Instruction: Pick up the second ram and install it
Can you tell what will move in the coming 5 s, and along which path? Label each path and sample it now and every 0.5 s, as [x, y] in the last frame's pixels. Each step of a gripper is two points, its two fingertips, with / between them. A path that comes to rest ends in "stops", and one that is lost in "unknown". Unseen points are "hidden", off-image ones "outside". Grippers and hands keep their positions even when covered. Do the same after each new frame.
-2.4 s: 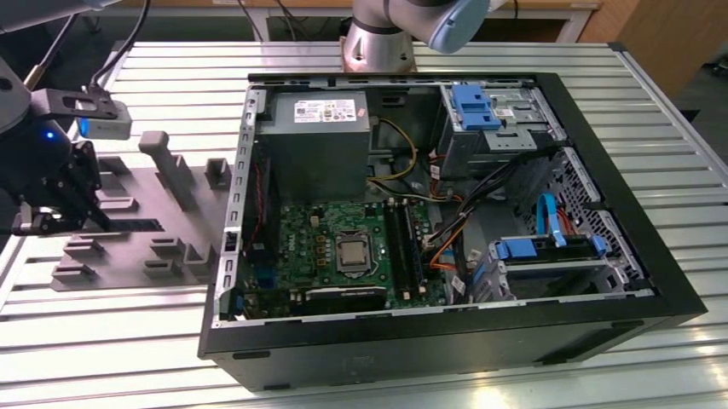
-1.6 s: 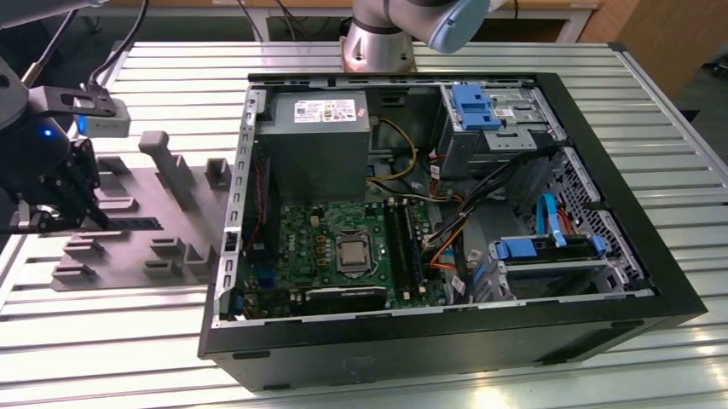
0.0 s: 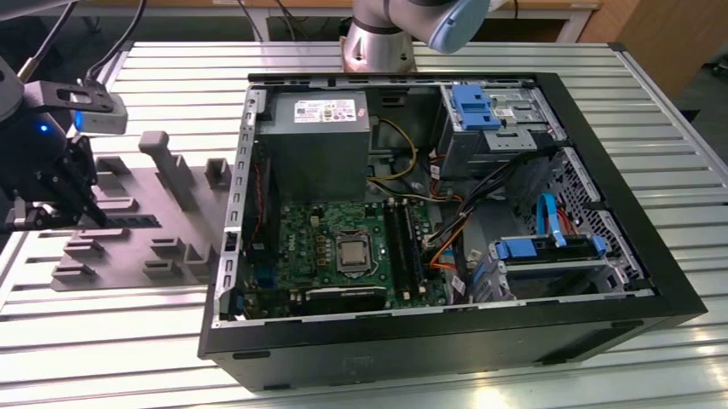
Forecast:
RAM stick: [104, 222] [103, 221] [102, 220] [100, 218] [99, 217] [98, 215] [97, 214] [95, 212] [93, 210] [89, 207] [85, 203]
gripper: [101, 228]/[99, 230] [100, 227]/[99, 230] [99, 226]/[98, 229] [98, 225]/[97, 228] [97, 224]/[95, 226] [95, 222]/[94, 225] [93, 220]/[92, 223] [92, 219]/[91, 221] [90, 217]/[88, 219] [87, 214]/[86, 217] [84, 211]/[83, 214]

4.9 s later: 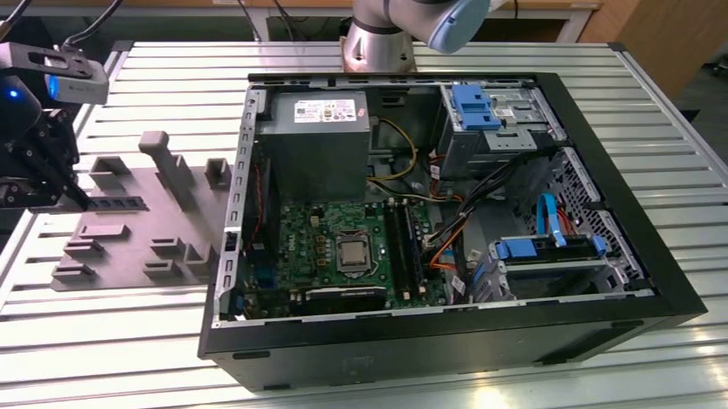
RAM stick: [86, 204] [81, 199] [73, 192] [61, 182] [48, 170] [33, 156] [23, 145] [13, 135] [3, 125] stops
gripper: [85, 211]/[83, 214] [81, 207]/[79, 210] [74, 200]/[72, 203] [65, 191]/[63, 194] [52, 178]/[50, 181] [39, 165]/[37, 168] [28, 153]/[26, 156] [17, 142]/[15, 145] [14, 138]/[12, 141] stops

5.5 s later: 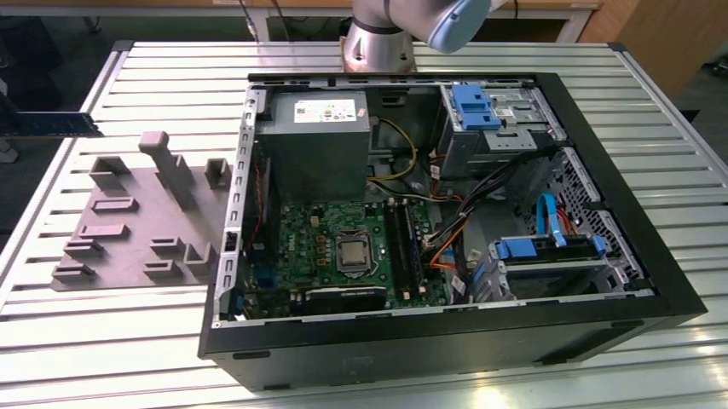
RAM stick: [10, 125] [26, 124] [39, 124] [51, 124] [65, 123] [80, 123] [94, 123] [107, 122] [121, 122] [134, 121] [148, 120]
gripper: [23, 137]/[21, 140] [36, 137]/[34, 140] [48, 137]/[46, 140] [61, 136]/[59, 139] [73, 136]/[72, 139] [86, 136]/[85, 139] [99, 136]/[97, 139] [112, 135]/[110, 138] [124, 135]/[123, 138] [138, 135]/[137, 138] [151, 135]/[150, 137]

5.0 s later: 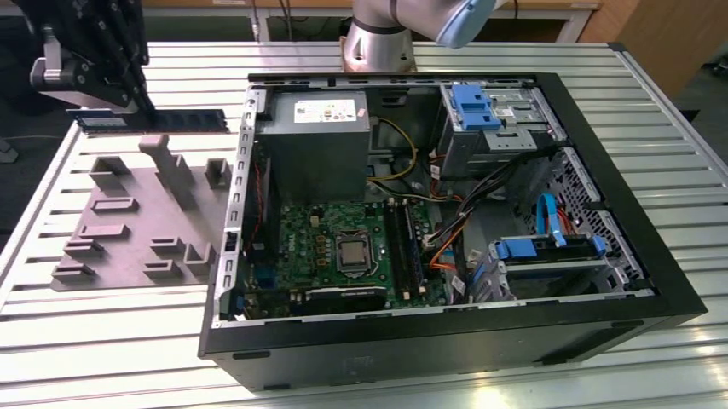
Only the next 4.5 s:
RAM stick: [148, 120] [163, 120] [178, 119] [192, 119] [205, 119] [219, 119] [236, 118] [255, 118] [275, 117] [287, 117]
gripper: [151, 135]/[150, 137] [165, 134]/[164, 137] [178, 134]/[177, 137] [191, 134]/[190, 137] [205, 133]/[204, 136] [217, 133]/[217, 136] [233, 133]/[232, 136] [252, 132]/[251, 135] [271, 132]/[271, 135] [290, 131]/[289, 134]

